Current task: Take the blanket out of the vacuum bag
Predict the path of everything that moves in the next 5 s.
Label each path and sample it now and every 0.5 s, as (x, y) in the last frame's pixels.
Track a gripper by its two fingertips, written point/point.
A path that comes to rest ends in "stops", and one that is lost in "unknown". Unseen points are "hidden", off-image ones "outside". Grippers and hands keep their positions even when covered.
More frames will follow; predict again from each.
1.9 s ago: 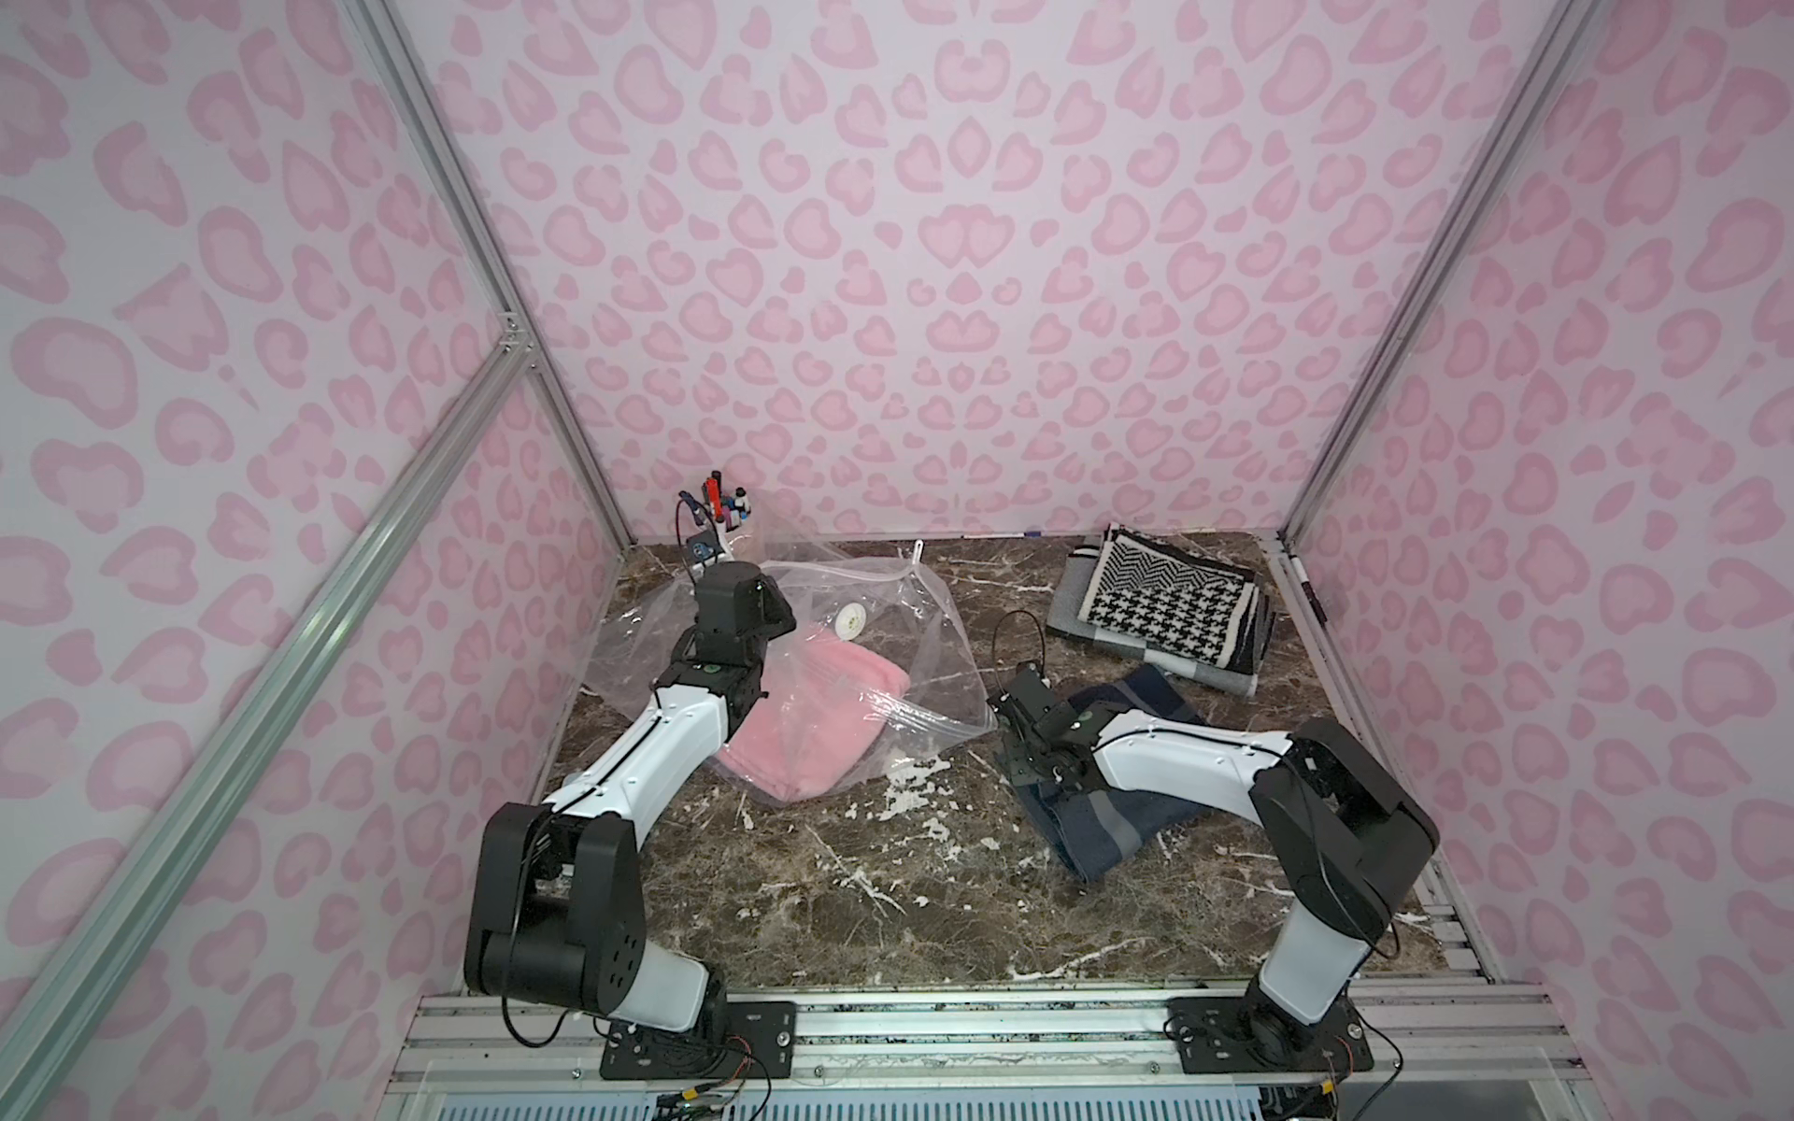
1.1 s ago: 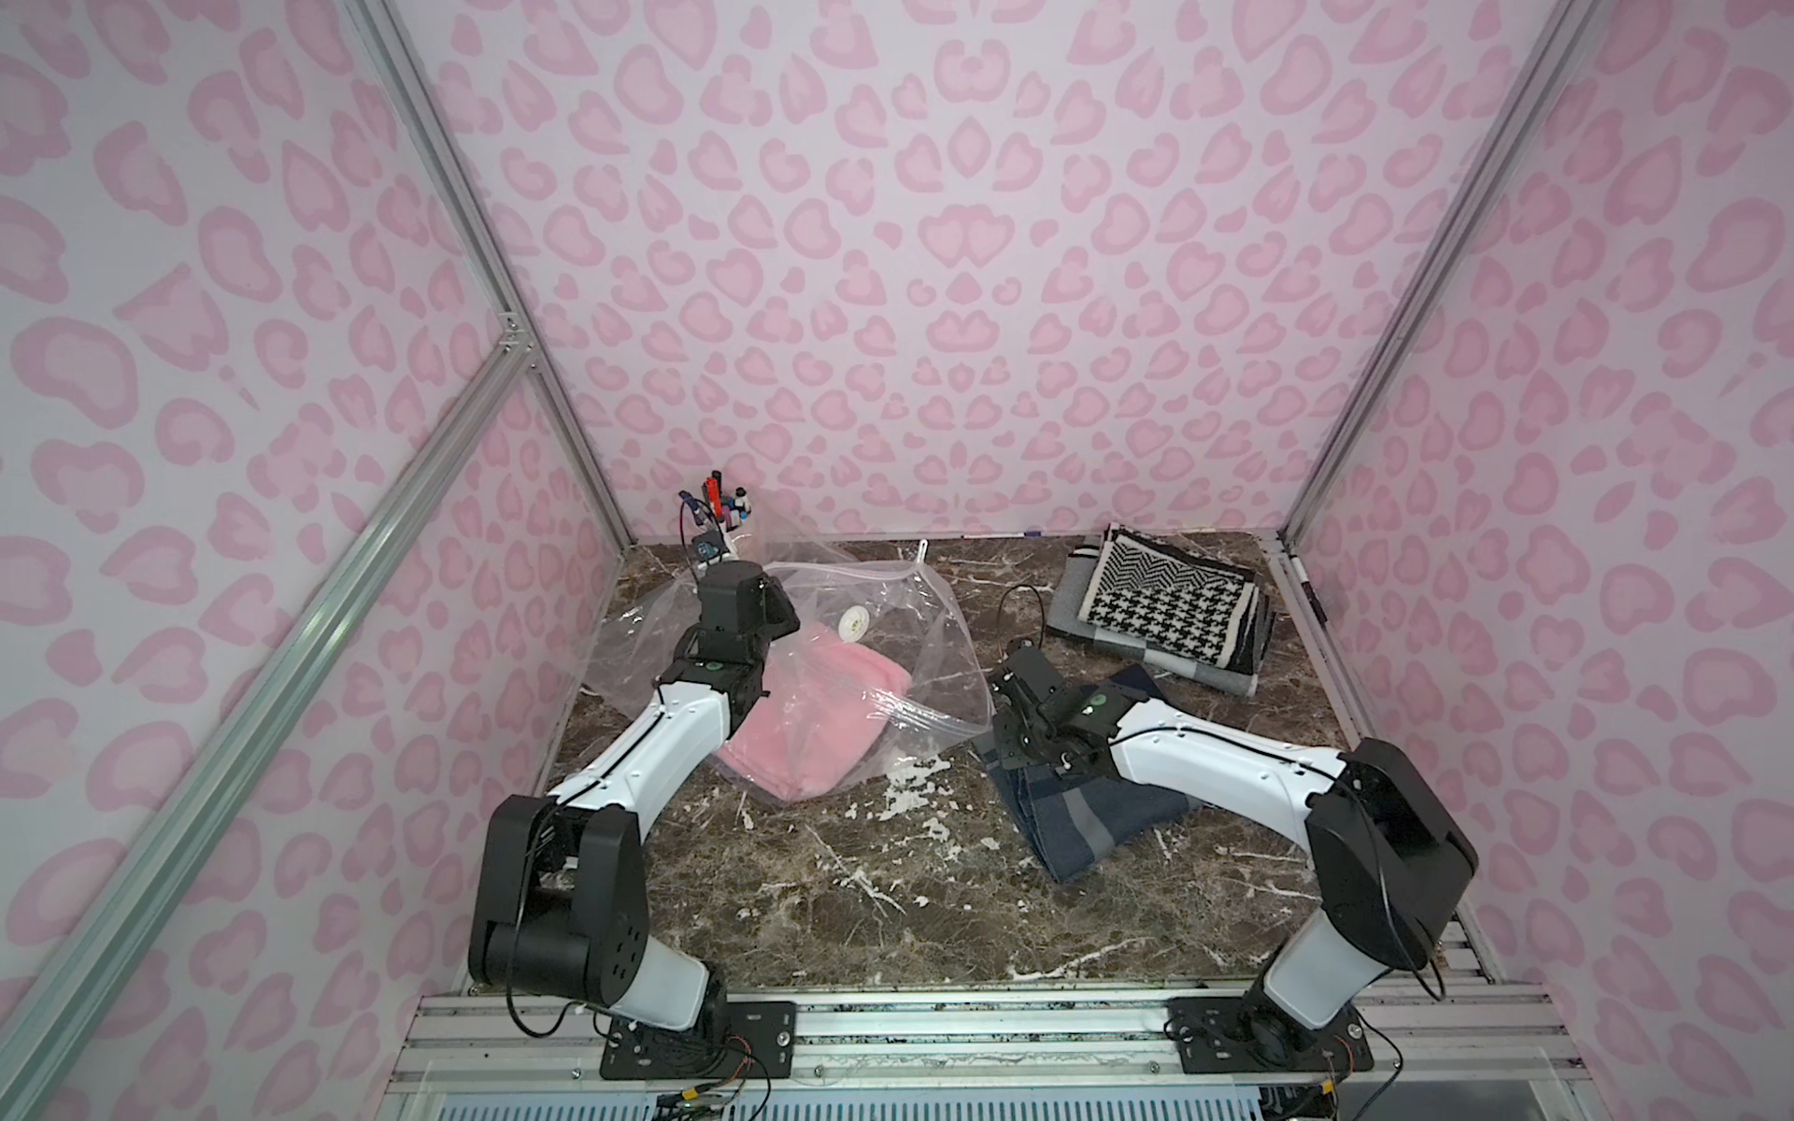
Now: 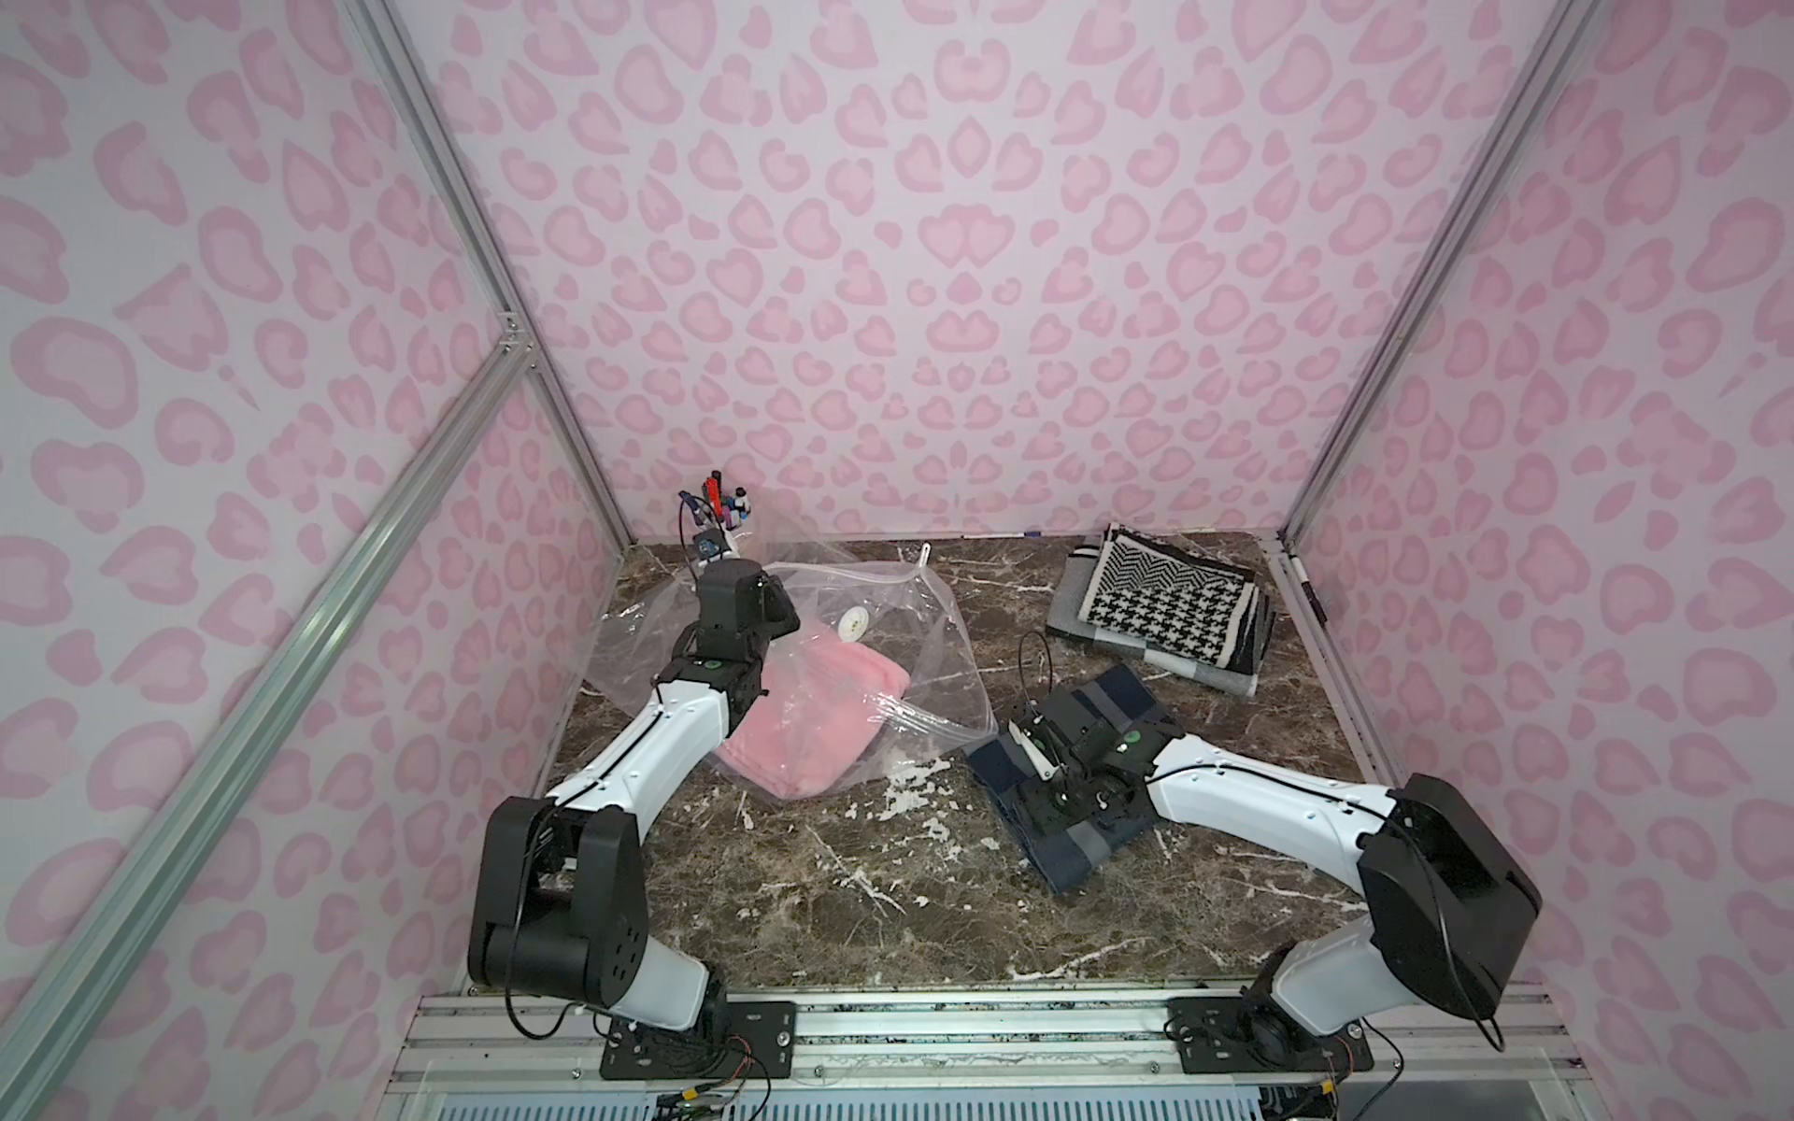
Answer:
navy plaid blanket: (1079, 776) (1071, 754) (1044, 719) (1018, 797) (1021, 803) (1036, 719) (1098, 668) (1208, 618) (1293, 597) (1320, 591) (1334, 587)
robot's left gripper: (760, 589)/(762, 588) (769, 589)/(771, 589) (774, 588)/(775, 588) (774, 588)/(776, 587) (771, 582)/(773, 582) (771, 578)/(773, 577) (773, 581)/(775, 580) (774, 582)/(775, 581) (777, 582)/(778, 582) (787, 572)/(789, 571) (798, 568)/(799, 568)
robot's right gripper: (1020, 814)/(1066, 790) (1004, 818)/(1046, 789) (984, 761)/(988, 759) (991, 846)/(996, 843) (980, 828)/(985, 826) (1046, 692)/(1051, 692) (1132, 639)/(1136, 640) (1241, 596)/(1244, 599) (1324, 576)/(1327, 580) (1342, 564)/(1344, 569) (1356, 552)/(1358, 557)

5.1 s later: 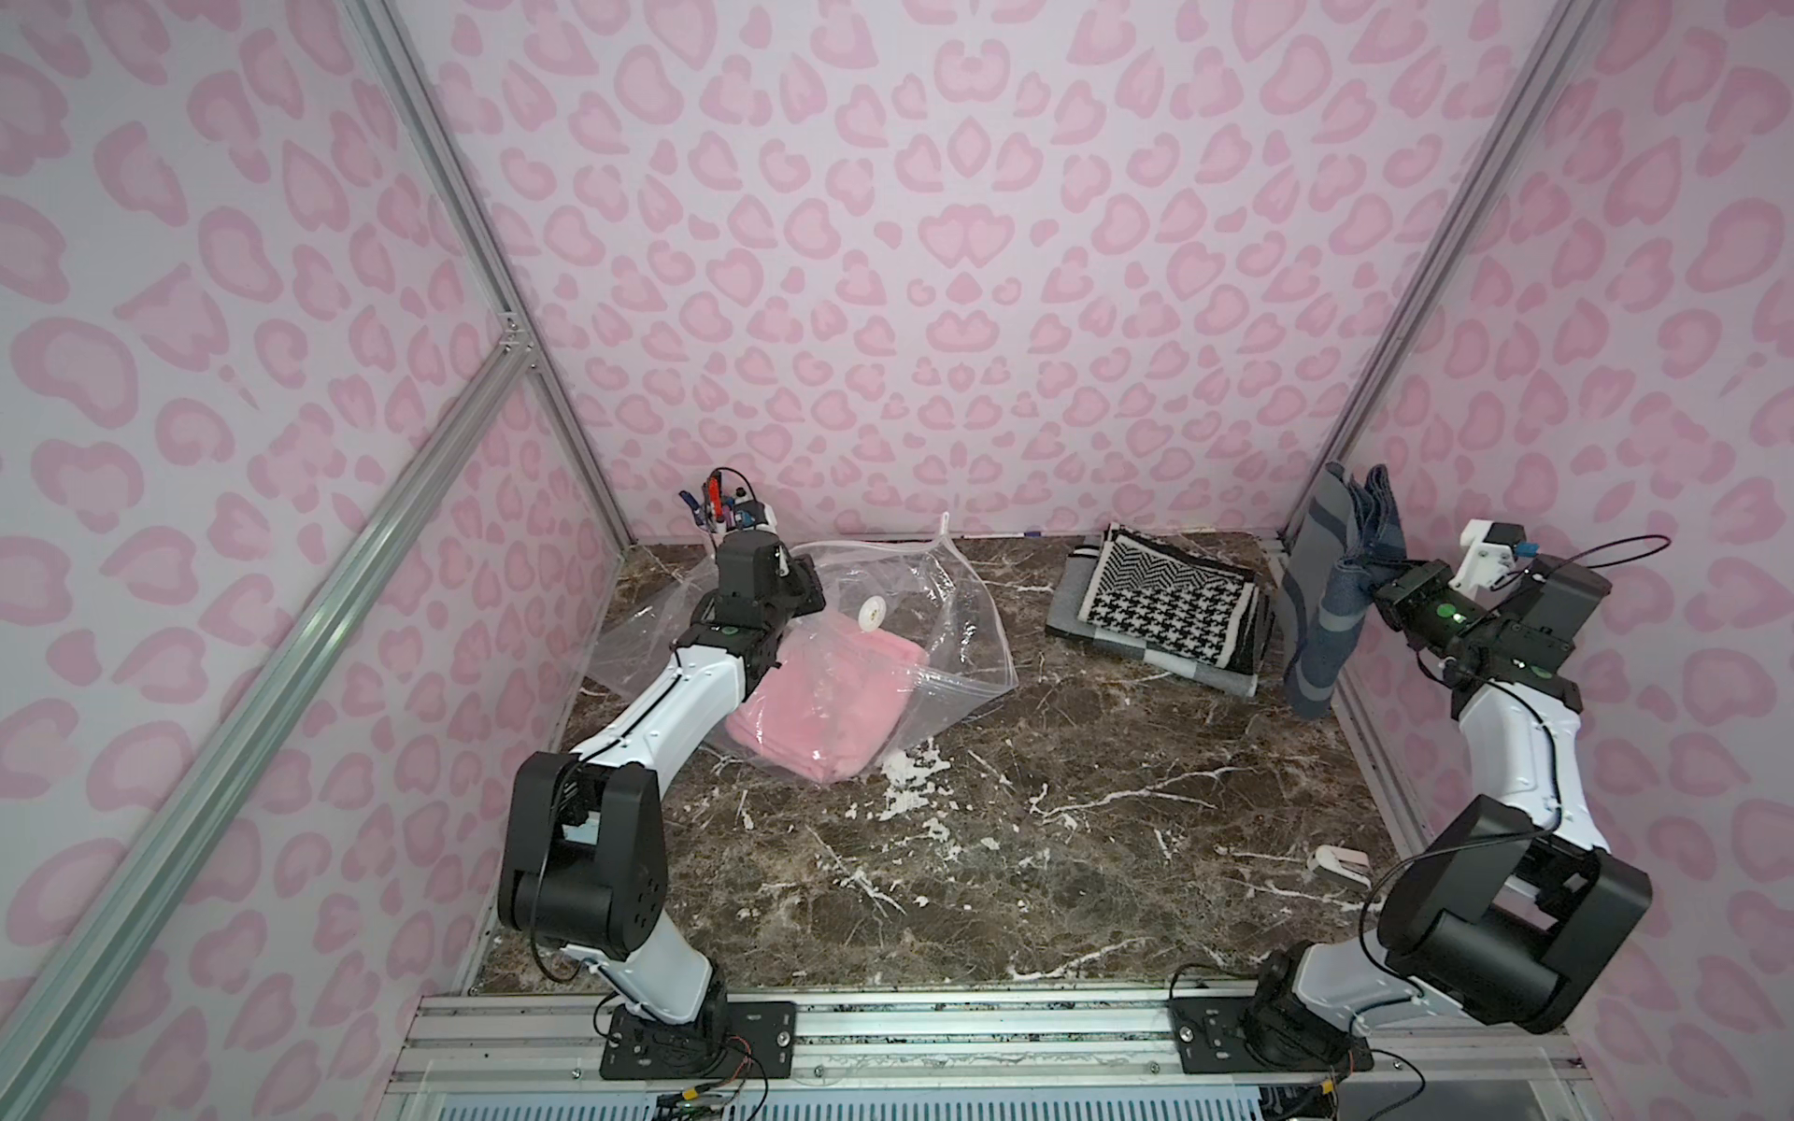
navy plaid blanket: (1337, 586) (1337, 589) (1318, 573) (1296, 564) (1265, 567) (1233, 571) (1212, 576) (1201, 591) (1194, 592) (1186, 590) (1176, 589)
robot's right gripper: (1359, 559)/(1361, 563) (1361, 563)/(1364, 568) (1339, 548)/(1341, 553) (1304, 530)/(1306, 535) (1270, 534)/(1272, 538) (1219, 539)/(1222, 543) (1184, 533)/(1186, 537) (1172, 552)/(1174, 556) (1161, 557)/(1162, 561) (1165, 535)/(1167, 539) (1135, 545)/(1137, 549)

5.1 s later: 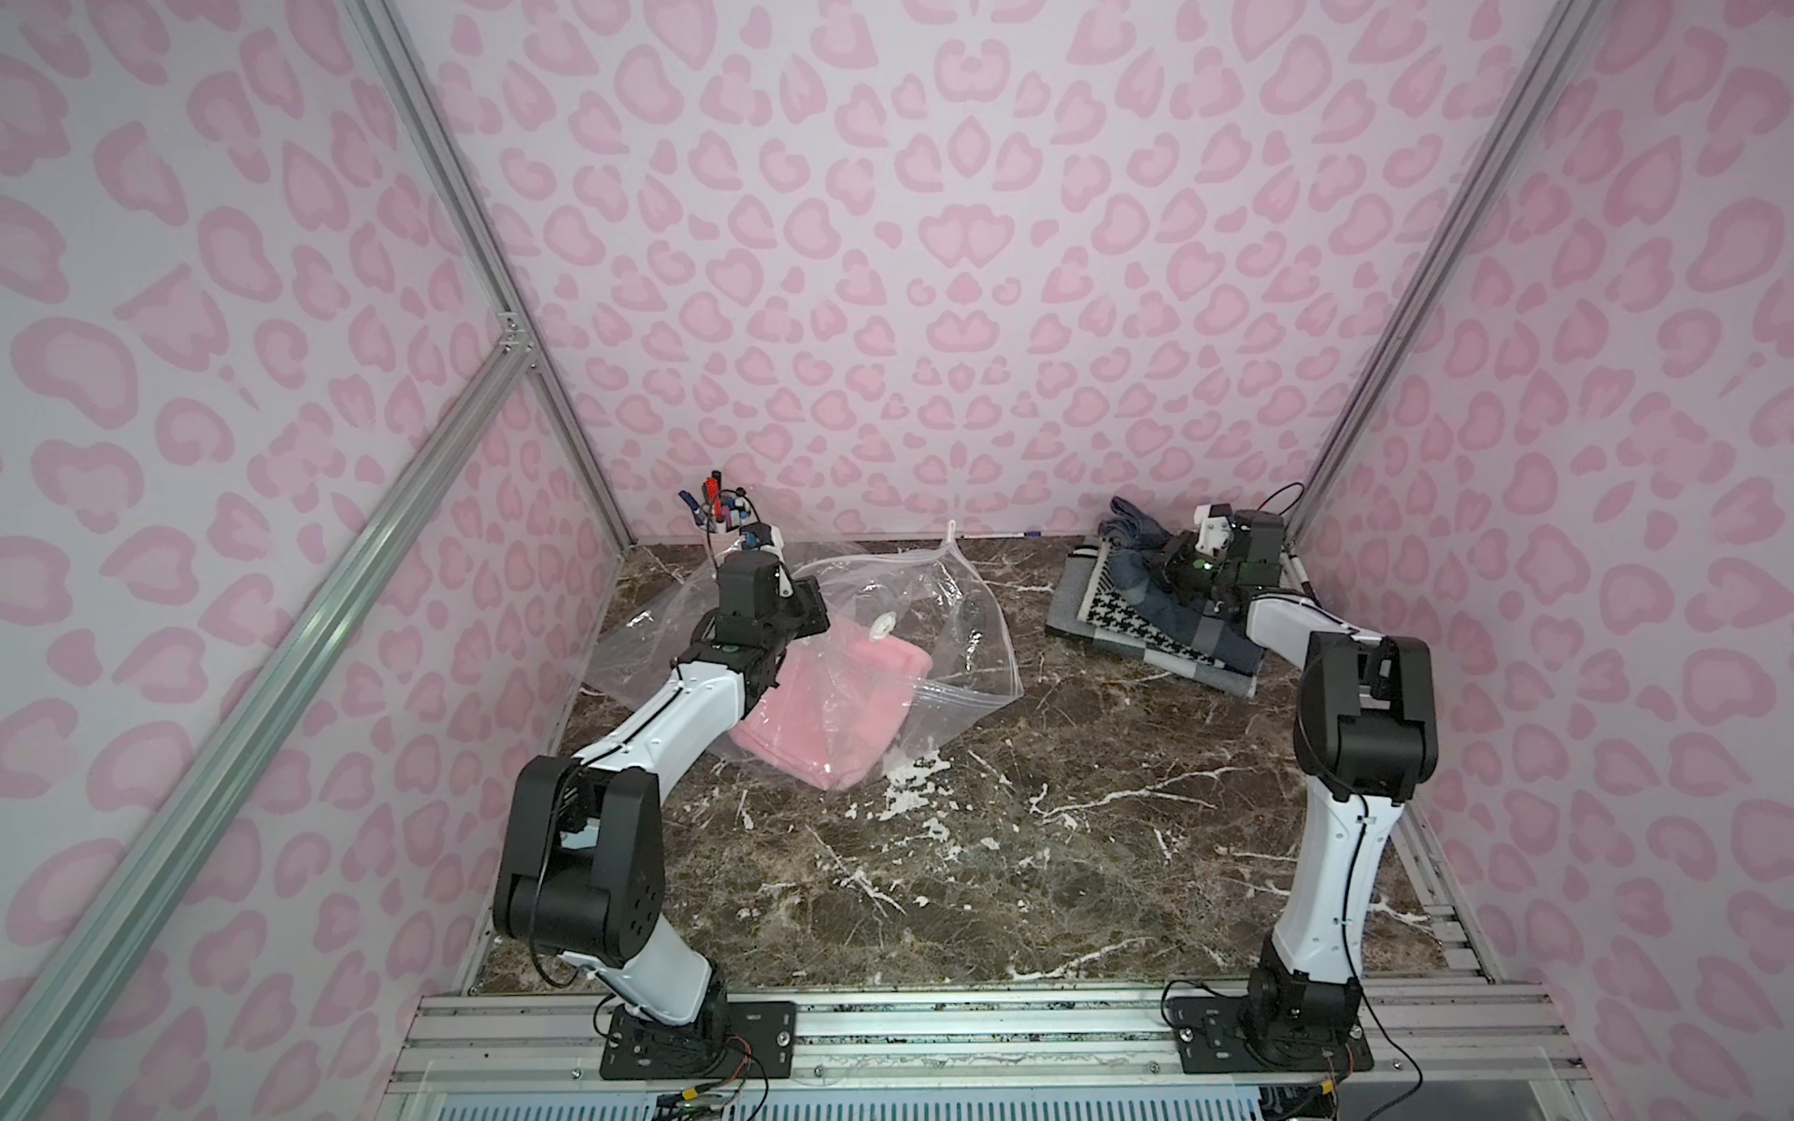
robot's left gripper: (810, 589)/(812, 589) (814, 593)/(815, 593) (818, 593)/(819, 592) (831, 560)/(833, 559) (825, 560)/(827, 560) (832, 536)/(834, 537) (834, 580)/(836, 580) (861, 582)/(863, 582) (875, 566)/(876, 567) (876, 578)/(878, 579) (890, 584)/(892, 584)
robot's right gripper: (1132, 548)/(1134, 552) (1119, 513)/(1128, 534) (1184, 591)/(1198, 618) (1129, 502)/(1151, 522) (1080, 543)/(1097, 562) (1077, 525)/(1105, 535) (955, 674)/(986, 673) (886, 699)/(919, 708) (877, 721)/(909, 735) (891, 726)/(922, 741) (880, 706)/(904, 725)

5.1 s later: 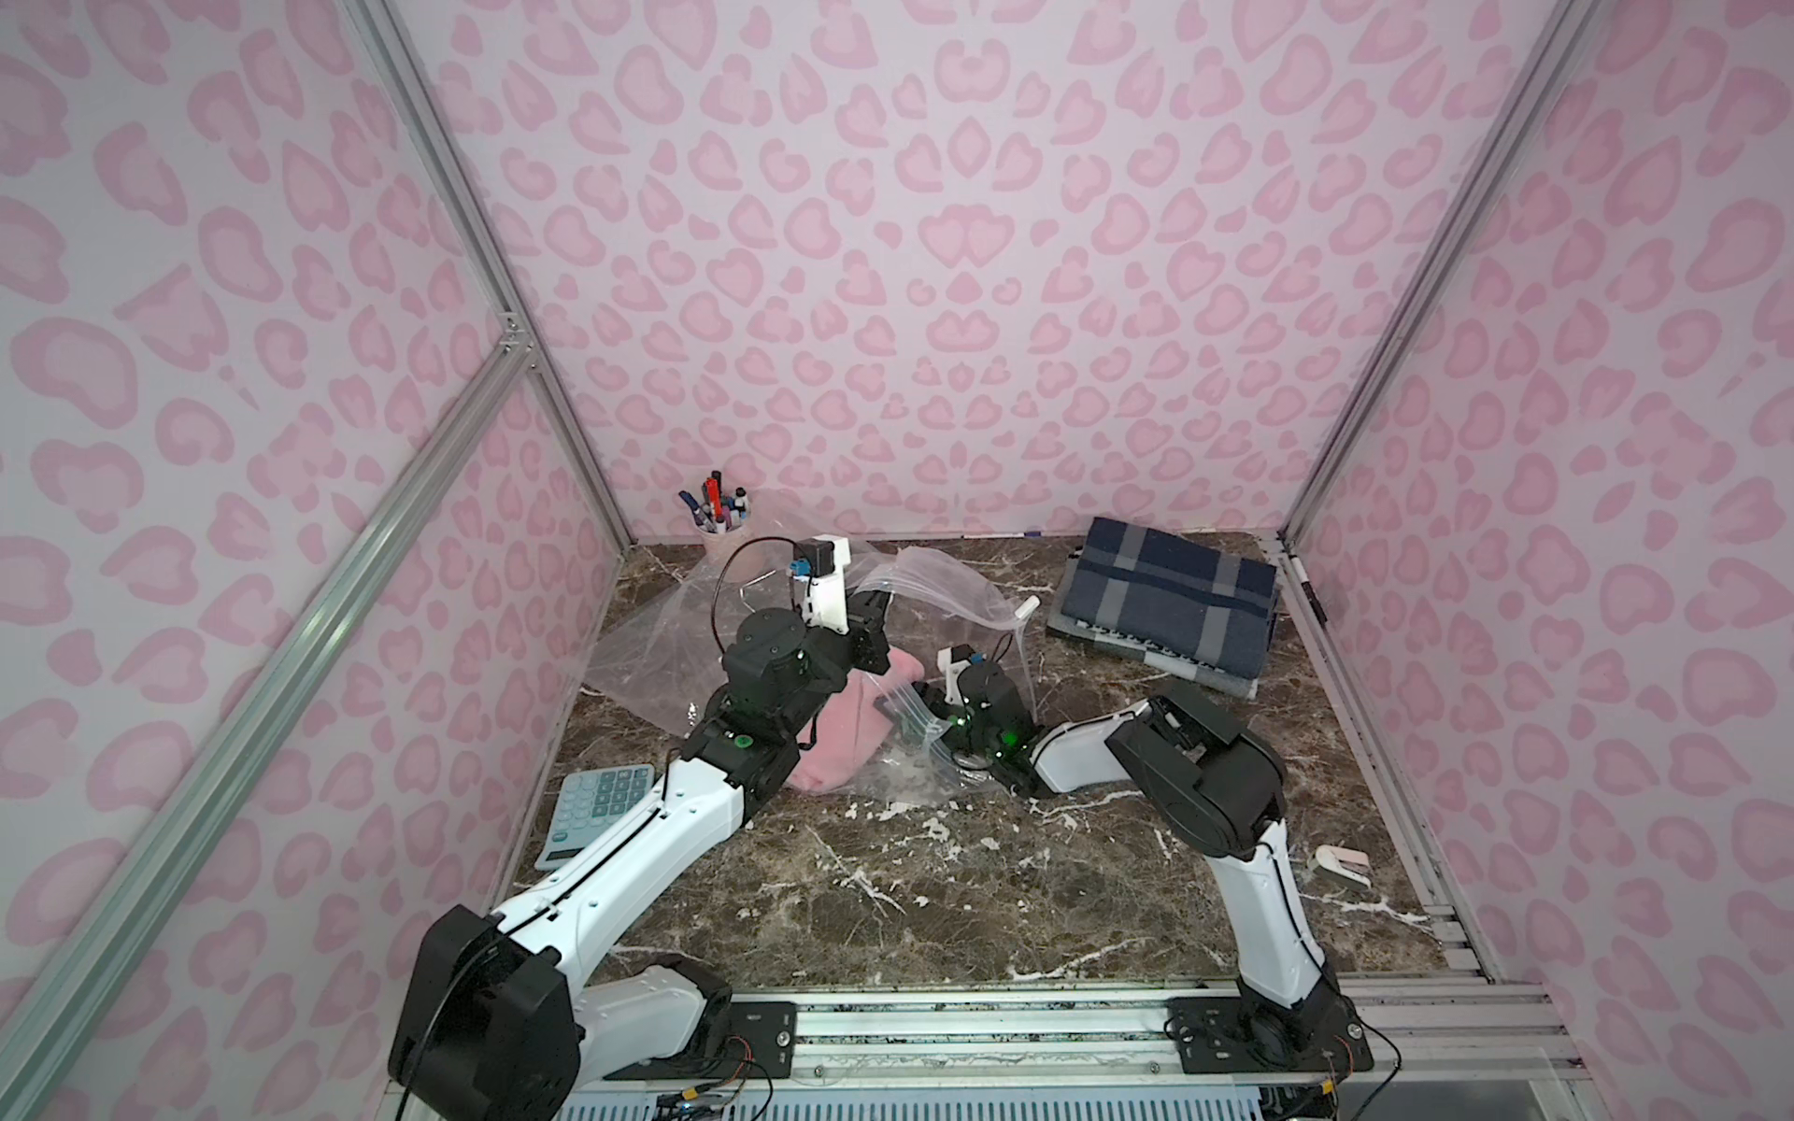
pink blanket: (844, 715) (838, 706) (838, 704) (856, 708) (880, 709) (903, 698) (946, 674) (989, 640) (1035, 637) (1082, 665) (1108, 725)
robot's left gripper: (891, 583)/(892, 583) (893, 583)/(895, 584) (893, 586)/(895, 587) (891, 585)/(893, 585) (877, 582)/(879, 582) (875, 565)/(876, 565) (872, 602)/(874, 602) (864, 611)/(866, 611) (841, 606)/(843, 606) (822, 596)/(824, 596) (813, 586)/(814, 586)
robot's right gripper: (876, 702)/(900, 722) (867, 684)/(885, 704) (855, 674)/(857, 676) (872, 679)/(874, 680) (889, 674)/(892, 675) (909, 698)/(911, 698) (967, 652)/(970, 653) (1020, 582)/(1022, 582) (1109, 563)/(1111, 564) (1136, 672)/(1139, 674) (1183, 771)/(1185, 773)

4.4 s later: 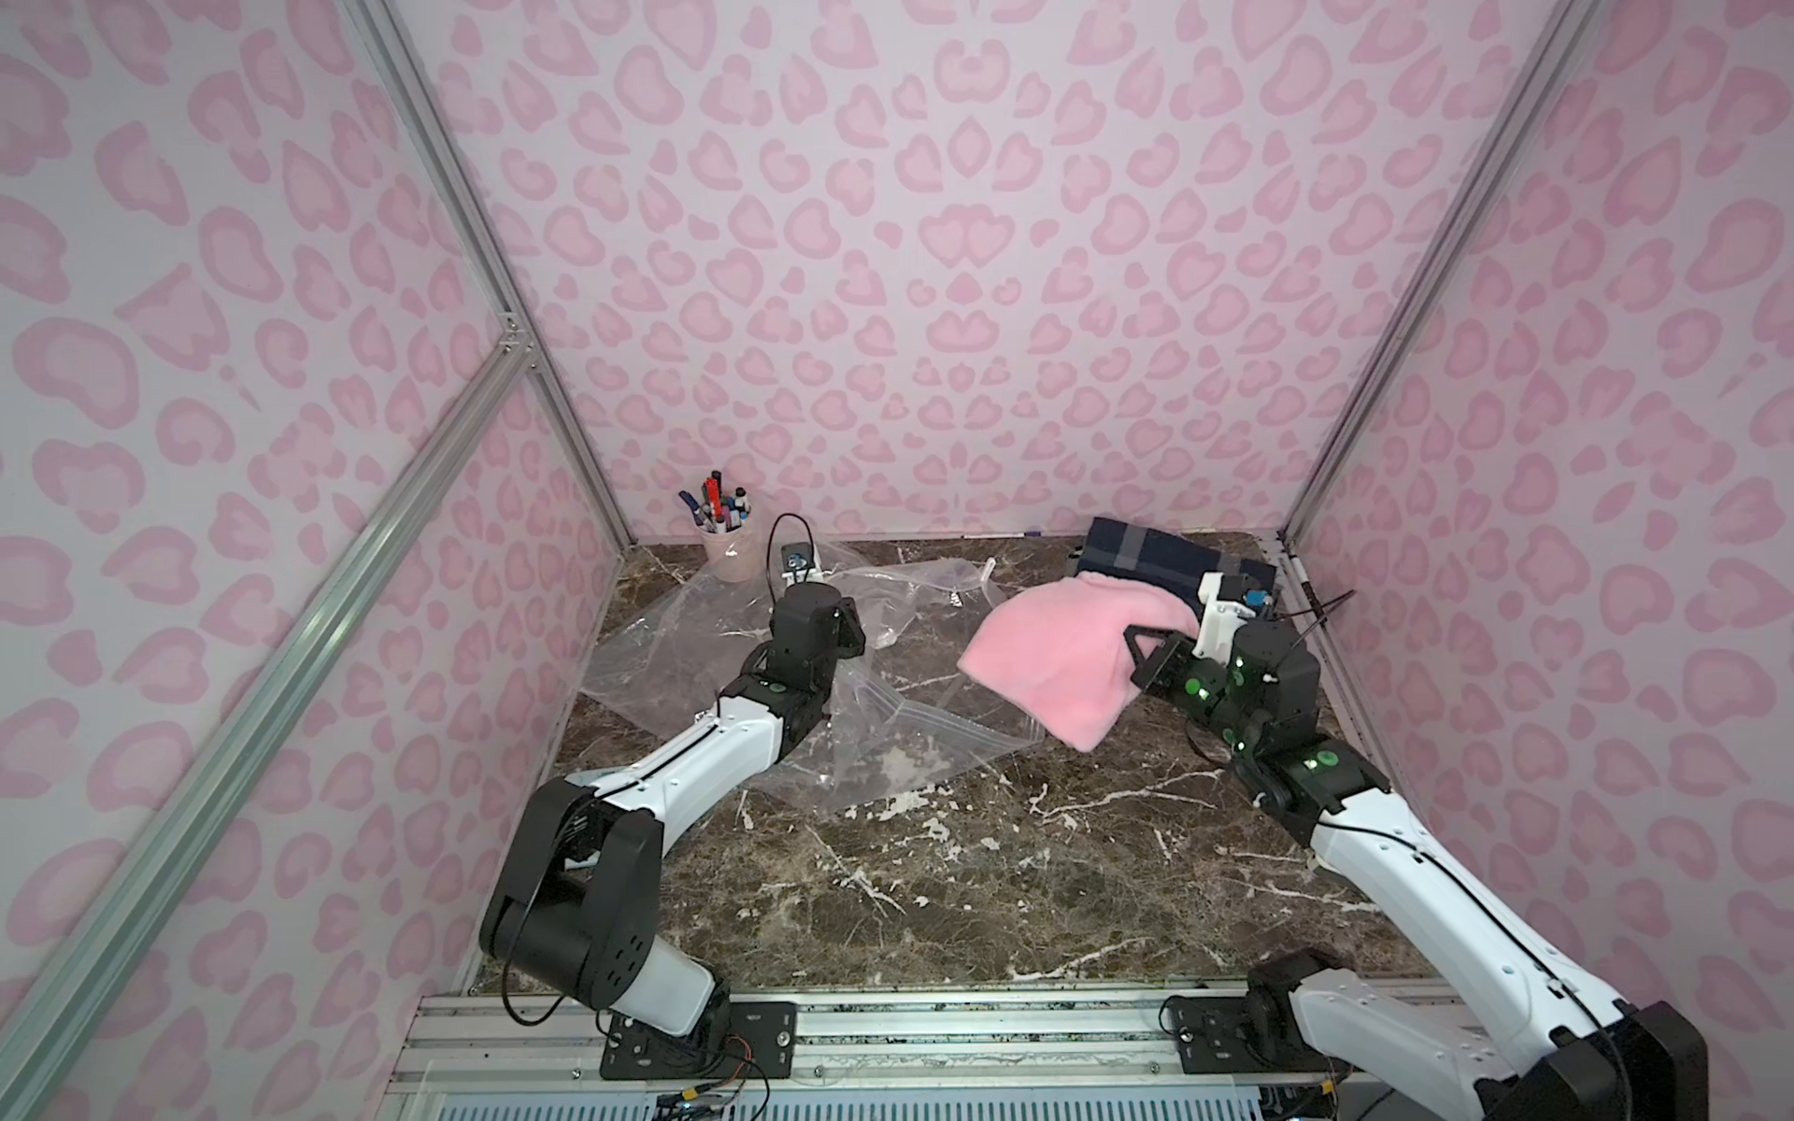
pink blanket: (1076, 653) (1103, 713) (1130, 773) (1134, 783) (1124, 777) (1105, 777) (1102, 792) (1107, 799) (1116, 797) (1112, 790) (1098, 775)
clear plastic vacuum bag: (813, 681) (817, 666) (821, 650) (824, 645) (827, 643) (827, 636) (824, 624) (813, 622) (810, 621) (802, 626) (803, 637)
robot's left gripper: (826, 599)/(828, 599) (813, 591)/(815, 591) (803, 559)/(805, 559) (793, 536)/(795, 536) (795, 545)/(797, 545) (792, 550)/(795, 550) (767, 527)/(769, 527) (773, 550)/(775, 549) (764, 553)/(766, 552) (746, 548)/(748, 547) (749, 563)/(750, 562)
robot's right gripper: (1128, 630)/(1131, 632) (1174, 763)/(1176, 766) (1196, 804)/(1199, 807) (1200, 787)/(1232, 817) (1126, 765)/(1172, 783) (1118, 769)/(1175, 787) (1042, 709)/(1094, 718) (1016, 741)/(1067, 745) (1033, 773)/(1081, 779) (1065, 774)/(1071, 776) (1044, 744)/(1049, 746)

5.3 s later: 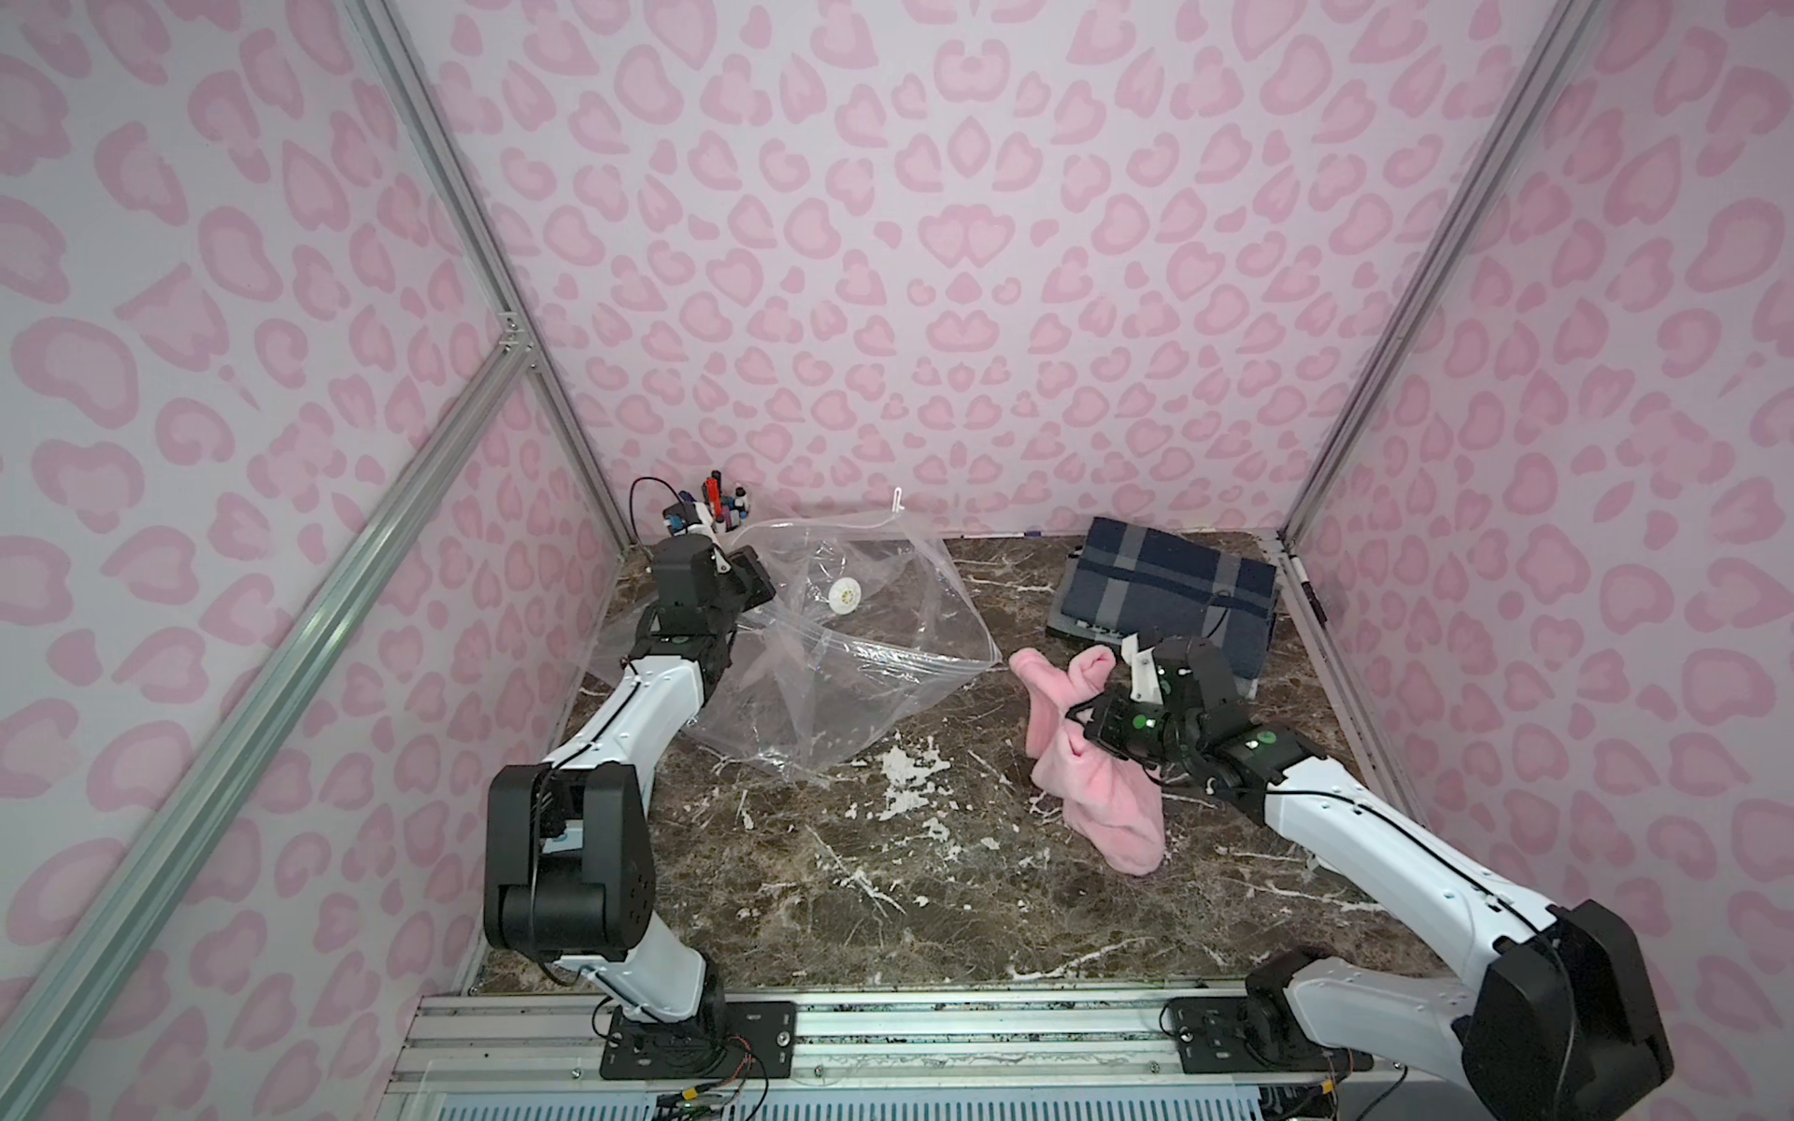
pink blanket: (1093, 759) (1128, 722) (1261, 670) (1317, 633) (1338, 604) (1333, 586) (1301, 589) (1276, 573) (1248, 565) (1216, 570) (1183, 575)
robot's left gripper: (750, 556)/(752, 556) (751, 561)/(753, 560) (755, 563)/(757, 562) (765, 561)/(767, 560) (775, 561)/(777, 560) (775, 557)/(777, 557) (779, 564)/(780, 564) (779, 566)/(780, 565) (780, 574)/(782, 574) stops
robot's right gripper: (1069, 713)/(1073, 716) (1126, 675)/(1130, 678) (1287, 605)/(1290, 610) (1351, 572)/(1353, 577) (1374, 548)/(1376, 553) (1361, 534)/(1363, 539) (1312, 533)/(1315, 538) (1263, 505)/(1266, 509) (1217, 512)/(1221, 515) (1161, 523)/(1164, 526) (1139, 524)/(1142, 527)

